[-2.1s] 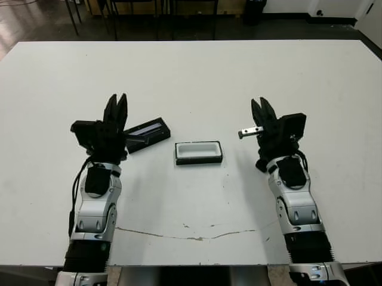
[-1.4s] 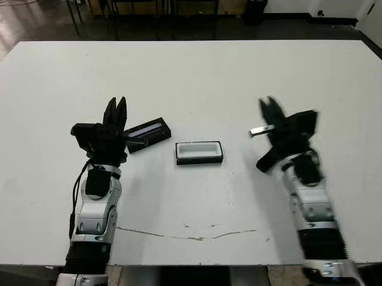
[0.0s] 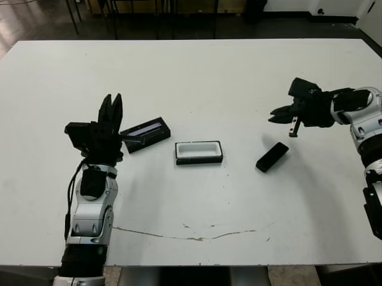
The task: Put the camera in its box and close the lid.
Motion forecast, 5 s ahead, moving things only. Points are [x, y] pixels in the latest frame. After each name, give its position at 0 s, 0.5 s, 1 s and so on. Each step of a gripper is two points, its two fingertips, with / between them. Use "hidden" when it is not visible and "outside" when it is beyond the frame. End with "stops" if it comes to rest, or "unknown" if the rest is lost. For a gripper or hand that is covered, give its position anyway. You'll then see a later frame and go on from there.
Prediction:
small black camera: [272, 157] [272, 157] [273, 159] [275, 161] [275, 161] [275, 161] [275, 161] [275, 161] [275, 161] [277, 163] [279, 167]
right gripper: [268, 120]/[270, 113] [268, 136]/[269, 130] [277, 145]/[279, 140] [289, 151]/[290, 146] [298, 152]/[299, 147] [300, 145]/[302, 139] [274, 125]/[275, 119] [260, 139]/[261, 133] [265, 148]/[265, 143] [274, 152]/[274, 147] [281, 157]/[280, 152]

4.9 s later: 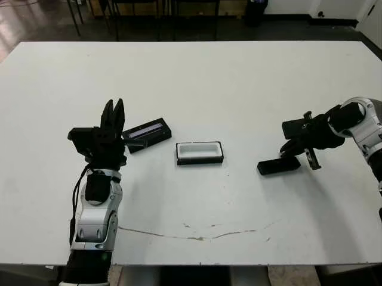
small black camera: [279, 166] [279, 170] [280, 175] [280, 180] [280, 180] [280, 180] [280, 180] [280, 180] [280, 179] [279, 177] [276, 152]
right gripper: [281, 157]/[280, 151] [283, 160]/[282, 155] [285, 164]/[285, 159] [288, 168]/[287, 162] [294, 143]/[298, 131] [285, 152]/[296, 132] [278, 177]/[297, 142] [275, 190]/[295, 158] [275, 193]/[293, 170] [279, 185]/[287, 173] [277, 162]/[284, 148]

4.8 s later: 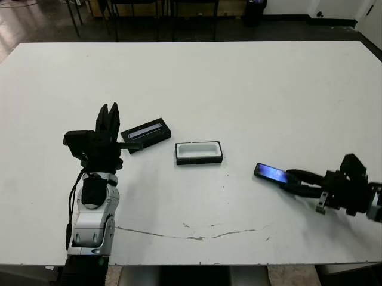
small black camera: [278, 176] [274, 116] [233, 132] [200, 146] [202, 147] [202, 148] [198, 149] stops
right gripper: [279, 187]/[285, 171] [274, 125]/[282, 113] [236, 139]/[239, 125] [206, 151]/[205, 136] [209, 153]/[207, 137] [209, 154]/[207, 139] [207, 156]/[204, 141] [208, 158]/[204, 143] [204, 150]/[204, 121] [202, 134]/[214, 96] [203, 120]/[223, 88]

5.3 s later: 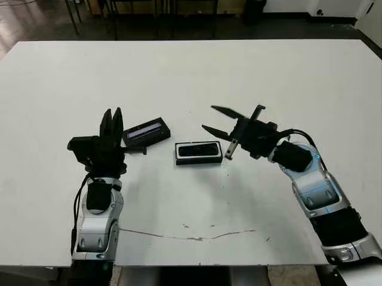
black box lid: [146, 135] [146, 135] [146, 135] [146, 135] [146, 135] [146, 135] [146, 135] [146, 135] [146, 135] [147, 135] [152, 129]
left gripper: [110, 108]/[119, 107] [110, 109]/[119, 108] [100, 101]/[109, 100] [95, 91]/[110, 97] [104, 80]/[128, 104] [116, 95]/[136, 122] [128, 110]/[144, 140] [129, 117]/[145, 146] [130, 125]/[145, 152] [132, 132]/[146, 152] [136, 127]/[149, 142]
right gripper: [202, 125]/[211, 106] [209, 145]/[212, 134] [235, 118]/[241, 109] [258, 91]/[267, 84] [270, 83]/[279, 77] [267, 90]/[276, 84] [265, 97]/[273, 91] [265, 100]/[273, 93] [265, 102]/[273, 96] stops

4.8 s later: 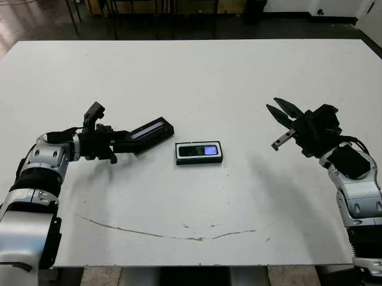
black box lid: [150, 135] [155, 119] [171, 115] [174, 129] [177, 137] [180, 136] [183, 136] [183, 140] stops
left gripper: [135, 134]/[146, 146] [138, 117]/[154, 136] [152, 114]/[171, 135] [155, 125]/[169, 148] [158, 133]/[169, 156] [162, 134]/[171, 157] [166, 135]/[173, 159] [167, 139]/[173, 164] [168, 144]/[174, 169] stops
right gripper: [266, 104]/[274, 98] [265, 106]/[273, 99] [266, 105]/[274, 99] [266, 107]/[274, 100] [266, 108]/[274, 102] [266, 110]/[273, 104] [265, 111]/[272, 105] [265, 112]/[272, 106] stops

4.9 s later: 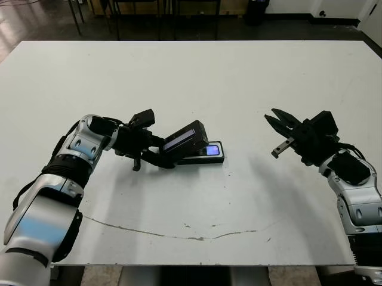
black box lid: [184, 142] [184, 142] [185, 142] [192, 144] [198, 144] [202, 150] [205, 152] [205, 153] [201, 153] stops
left gripper: [168, 142]/[175, 167] [168, 142]/[174, 167] [169, 142]/[176, 166] [175, 143]/[180, 167] [181, 143]/[184, 167] [185, 144]/[188, 168] [188, 144]/[192, 167] [189, 144]/[193, 165] [189, 140]/[194, 184] [186, 127]/[196, 158] [183, 113]/[198, 132]

